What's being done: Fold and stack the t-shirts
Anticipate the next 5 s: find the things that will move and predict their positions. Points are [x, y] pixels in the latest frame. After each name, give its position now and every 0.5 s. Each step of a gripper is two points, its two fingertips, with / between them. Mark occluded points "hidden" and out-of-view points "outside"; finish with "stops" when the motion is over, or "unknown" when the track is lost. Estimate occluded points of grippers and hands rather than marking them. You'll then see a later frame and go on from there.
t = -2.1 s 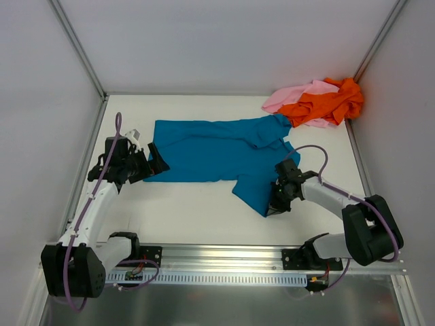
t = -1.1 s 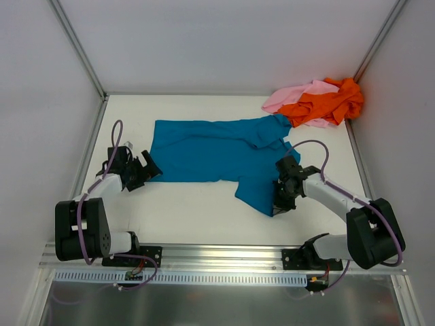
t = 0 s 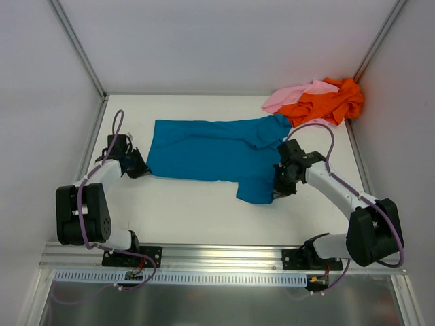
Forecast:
teal t-shirt: [228, 153] [227, 150] [225, 147] [224, 143] stops
robot's left gripper: [150, 172]/[150, 172] [149, 167]/[149, 167] [149, 163]/[149, 162] [150, 159]/[150, 159] [150, 160]/[151, 160] [150, 153]/[150, 152] [150, 139]/[150, 139] [150, 135]/[151, 135] [146, 135]/[159, 127] [142, 140]/[159, 128] [140, 137]/[157, 125]
robot's right gripper: [273, 196]/[273, 196] [278, 169]/[278, 169] [272, 141]/[272, 141] [273, 130]/[273, 130] [274, 123]/[276, 124] [267, 136]/[282, 143] [270, 135]/[286, 142] [251, 135]/[266, 140] [246, 138]/[261, 143] [243, 139]/[256, 144] [238, 147]/[250, 151]

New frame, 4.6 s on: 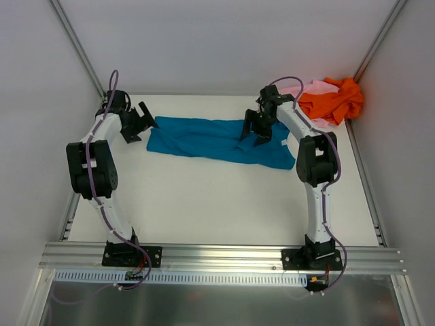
robot's left gripper: [141, 139]/[158, 127] [140, 139]/[157, 127] [140, 142]/[157, 130] [141, 144]/[158, 132] [141, 145]/[158, 132] [144, 145]/[161, 133] stops
robot's right gripper: [241, 140]/[254, 145] [240, 149]/[249, 152] [245, 148]/[245, 148] [249, 125]/[250, 125] [244, 130]/[262, 138] [257, 133]/[275, 140] [263, 126]/[274, 131] [262, 132]/[272, 137] [268, 131]/[272, 133] [268, 132]/[272, 134] [271, 134]/[271, 134]

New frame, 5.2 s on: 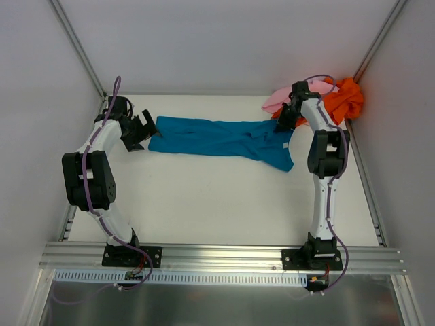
robot's left gripper: [144, 148]/[162, 136] [144, 148]/[162, 136] [144, 149]/[162, 137] [145, 149]/[162, 137] [148, 150]/[166, 139] [148, 151]/[166, 140] [148, 153]/[166, 142] [148, 153]/[166, 142] [148, 153]/[166, 143] [149, 155]/[166, 144] [154, 130]/[168, 121]
robot's right gripper: [276, 131]/[276, 131] [285, 123]/[285, 123] [286, 114]/[286, 114] [279, 111]/[296, 121] [247, 119]/[265, 127] [240, 132]/[257, 139] [240, 130]/[257, 138] [239, 129]/[255, 136] [236, 115]/[253, 123] [241, 104]/[259, 110] [251, 134]/[271, 140]

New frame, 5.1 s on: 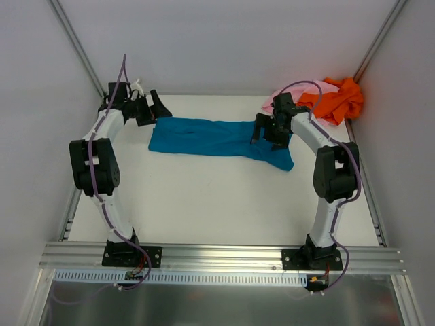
teal t-shirt: [226, 139] [226, 139] [226, 139] [226, 139] [226, 139] [227, 146] [229, 154] [229, 166] [229, 177] [229, 177] [227, 168]
robot's left gripper: [157, 121]/[172, 115] [174, 130]/[190, 139] [155, 117]/[169, 132] [163, 123]/[173, 137] [164, 132]/[174, 145] [164, 137]/[175, 148] [170, 160]/[183, 168] [177, 208]/[193, 213] [201, 205]/[217, 209] [210, 156]/[226, 166] [203, 140]/[220, 153]
robot's right gripper: [251, 143]/[271, 149] [253, 147]/[273, 153] [257, 152]/[277, 157] [259, 150]/[280, 155] [259, 149]/[280, 153] [258, 142]/[279, 148] [257, 136]/[278, 143] [267, 132]/[287, 140] [265, 143]/[284, 152] [253, 142]/[270, 151] [246, 130]/[262, 139]

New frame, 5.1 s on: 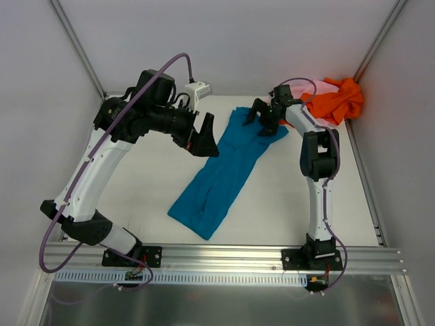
teal t-shirt: [226, 166] [217, 156] [216, 158] [216, 158] [216, 158] [216, 158] [216, 158] [217, 158] [219, 158] [222, 158] [223, 158]
robot's left gripper: [202, 141]/[219, 153] [192, 147]/[211, 155] [193, 155]/[212, 163] [198, 164]/[217, 169] [191, 208]/[211, 208] [183, 211]/[202, 213] [178, 202]/[198, 203] [174, 201]/[195, 203] [173, 200]/[195, 202] [175, 197]/[197, 199] [188, 208]/[205, 206]
robot's right gripper: [243, 125]/[259, 135] [225, 102]/[232, 114] [229, 98]/[235, 111] [243, 125]/[257, 129] [243, 165]/[260, 171] [231, 191]/[248, 196] [209, 203]/[226, 206] [203, 209]/[221, 211] [221, 205]/[240, 206] [226, 207]/[244, 208] [233, 192]/[252, 192]

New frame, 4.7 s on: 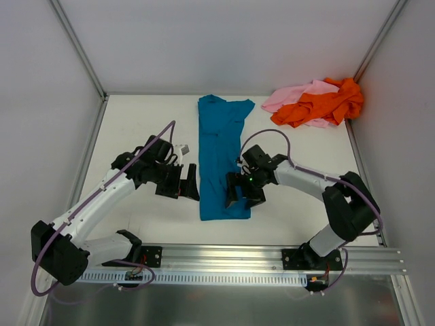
teal t-shirt: [223, 158] [223, 158] [223, 158] [223, 158] [223, 158] [223, 158] [223, 158] [223, 158] [223, 159] [224, 166] [224, 170]
robot's left gripper: [178, 197]/[199, 198] [187, 215]/[205, 212] [193, 214]/[210, 209] [200, 211]/[215, 205] [206, 211]/[217, 208] [206, 212]/[215, 209] [206, 213]/[214, 210] [205, 214]/[213, 211] [209, 215]/[209, 215] [202, 215]/[203, 215] [200, 218]/[200, 218]
robot's right gripper: [226, 206]/[245, 207] [241, 204]/[261, 206] [239, 213]/[258, 216] [237, 210]/[249, 213] [235, 208]/[245, 211] [238, 210]/[247, 212] [241, 211]/[249, 213] [238, 210]/[246, 212] [242, 212]/[242, 212] [252, 218]/[252, 218] [255, 225]/[255, 225]

